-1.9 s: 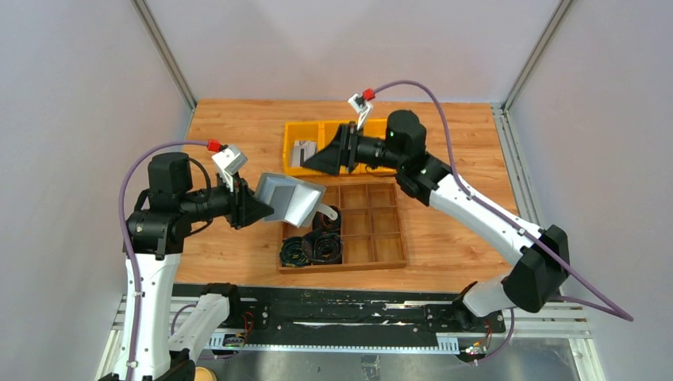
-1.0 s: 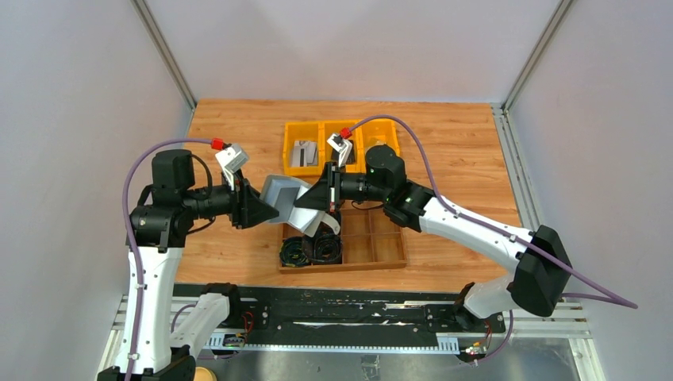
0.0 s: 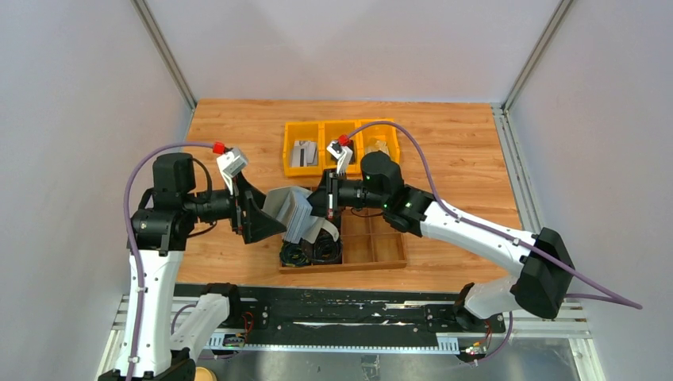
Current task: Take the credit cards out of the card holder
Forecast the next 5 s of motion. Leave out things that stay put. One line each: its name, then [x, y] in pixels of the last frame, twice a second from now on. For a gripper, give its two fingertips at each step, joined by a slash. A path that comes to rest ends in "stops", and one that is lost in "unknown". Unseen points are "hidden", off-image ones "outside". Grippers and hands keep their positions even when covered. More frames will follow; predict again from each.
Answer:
black credit card: hidden hidden [270, 202] [272, 206] [271, 203] [270, 200] [270, 203] [275, 209] [276, 219] [279, 218] [278, 203]
robot's left gripper: [275, 204]/[286, 225] [269, 205]/[285, 225] [271, 202]/[286, 225] [272, 201]/[285, 224] [276, 208]/[279, 213] [273, 205]/[274, 207] [271, 206]/[272, 208] [281, 211]/[282, 213] [285, 213]/[285, 220] [283, 211]/[284, 212] [277, 192]/[278, 193]
robot's right gripper: [296, 210]/[296, 210] [288, 205]/[288, 205] [290, 207]/[290, 207] [292, 212]/[292, 212] [293, 215]/[293, 215] [308, 202]/[318, 196] [299, 197]/[310, 187] [296, 213]/[297, 212] [302, 225]/[301, 223] [308, 211]/[312, 199] [297, 193]/[301, 188]

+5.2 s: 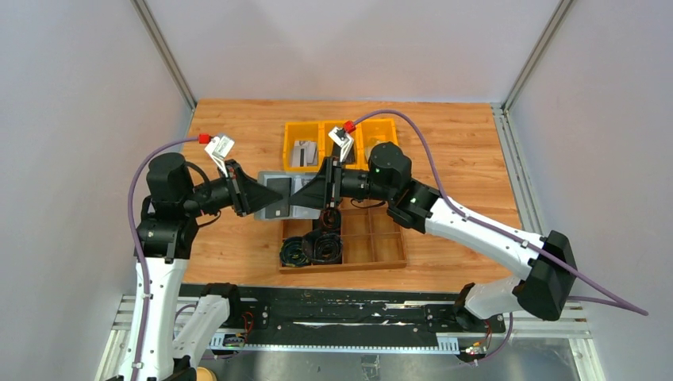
robot's right gripper: [288, 201]/[293, 198] [288, 201]/[291, 198] [290, 201]/[290, 200] [290, 207]/[291, 206] [293, 199]/[294, 199] [290, 198]/[290, 198] [298, 201]/[298, 201] [303, 202]/[303, 202] [294, 197]/[294, 197] [292, 197]/[292, 197] [299, 201]/[299, 201]

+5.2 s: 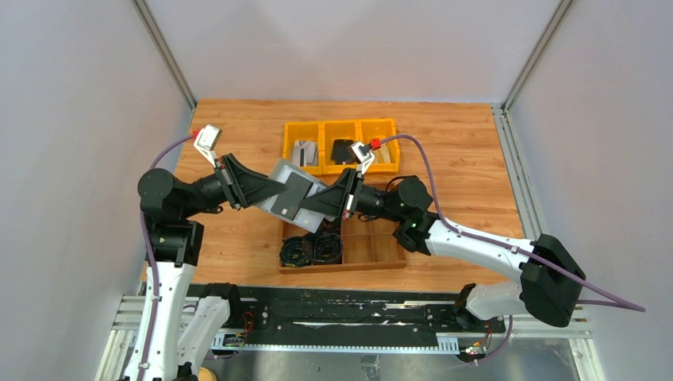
robot's left gripper: [285, 183]/[285, 184] [285, 184]/[285, 185] [284, 182]/[284, 183] [282, 180]/[282, 182] [285, 191]/[287, 194] [288, 198]/[289, 198] [288, 197]/[288, 197] [287, 195]/[287, 195] [286, 190]/[286, 191] stops

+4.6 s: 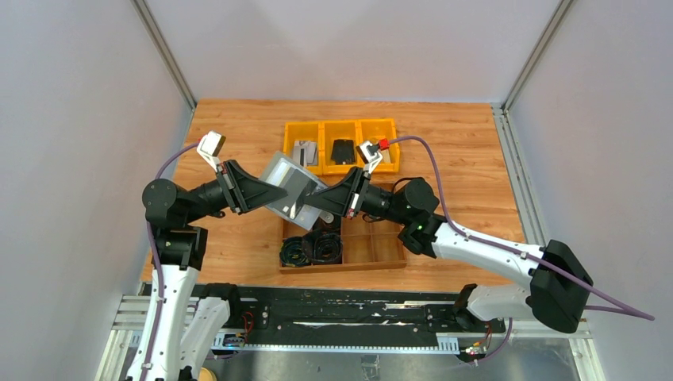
grey card holder: [293, 190] [290, 185] [291, 189] [287, 181] [282, 187] [285, 195] [286, 198] [288, 200] [290, 203] [294, 214] [296, 218]
black credit card: [294, 193] [297, 190] [302, 193] [321, 186] [347, 137] [345, 145] [343, 148] stops
robot's left gripper: [286, 189]/[286, 190] [285, 186]/[285, 187] [285, 188]/[285, 188] [284, 182]/[284, 182] [277, 188]/[277, 188] [279, 197]/[279, 197] [280, 199]/[280, 200] [281, 201]/[282, 201] [283, 204]/[283, 205] [285, 212]/[285, 213] [284, 212]/[286, 224]
robot's right gripper: [305, 198]/[305, 198] [302, 196]/[301, 196] [299, 193]/[299, 193] [327, 189]/[327, 189] [352, 138]/[352, 138] [343, 150]/[343, 150] [338, 144]/[338, 144] [338, 143]/[350, 141] [331, 136]/[343, 123] [302, 220]/[300, 200] [293, 212]/[293, 211]

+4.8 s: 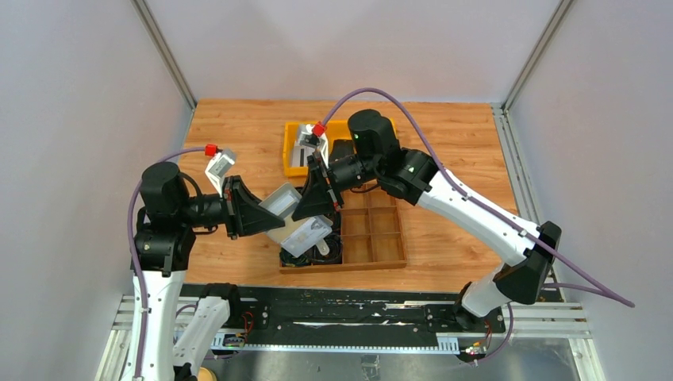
grey card holder: [296, 219] [297, 218] [298, 216] [299, 221] [298, 226] [296, 222] [293, 204] [300, 196] stops
robot's left gripper: [285, 218]/[285, 219] [282, 211]/[285, 219] [283, 208]/[284, 210] [285, 220]/[285, 221] [285, 222]/[285, 223] [280, 211]/[287, 234] [284, 204]/[289, 221] [283, 201]/[284, 211] [284, 200]/[285, 202] [284, 199]/[284, 200] [279, 201]/[279, 201]
robot's right gripper: [292, 216]/[292, 215] [306, 207]/[306, 206] [302, 208]/[303, 206] [296, 221]/[296, 206] [299, 229]/[298, 222] [297, 224]/[297, 222] [303, 206]/[303, 204] [310, 195]/[310, 193] [310, 191]/[311, 188] [334, 173]/[347, 164] [303, 205]/[309, 196]

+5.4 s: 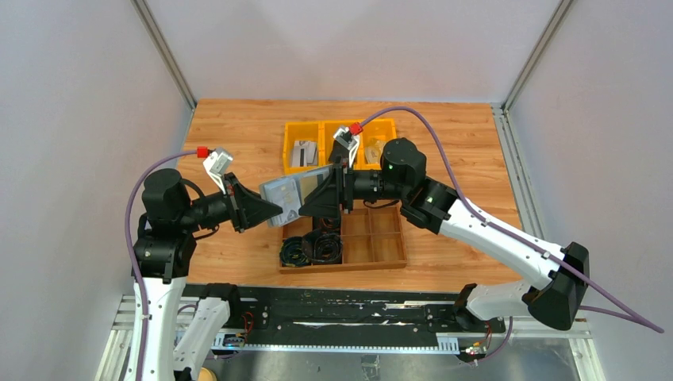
grey card holder: [299, 195] [297, 199] [292, 207] [295, 201] [297, 198] [297, 198] [294, 199] [286, 200] [281, 202] [279, 206] [278, 208]
robot's left gripper: [281, 205]/[282, 206] [283, 205]/[283, 206] [286, 208]/[287, 213] [286, 209]/[286, 210] [283, 201]/[283, 202] [282, 195]/[282, 195] [278, 200]/[279, 201] [274, 205]/[275, 206] [274, 212]/[274, 213] [275, 215]/[275, 216] [277, 222]/[278, 223]
robot's right gripper: [299, 211]/[304, 201] [297, 210]/[299, 206] [292, 213]/[292, 213] [297, 216]/[297, 216] [315, 213]/[318, 204] [299, 209]/[305, 203] [290, 210]/[302, 201] [279, 213]/[299, 202] [284, 209]/[308, 187] [293, 199]/[315, 170] [292, 213]/[306, 177]

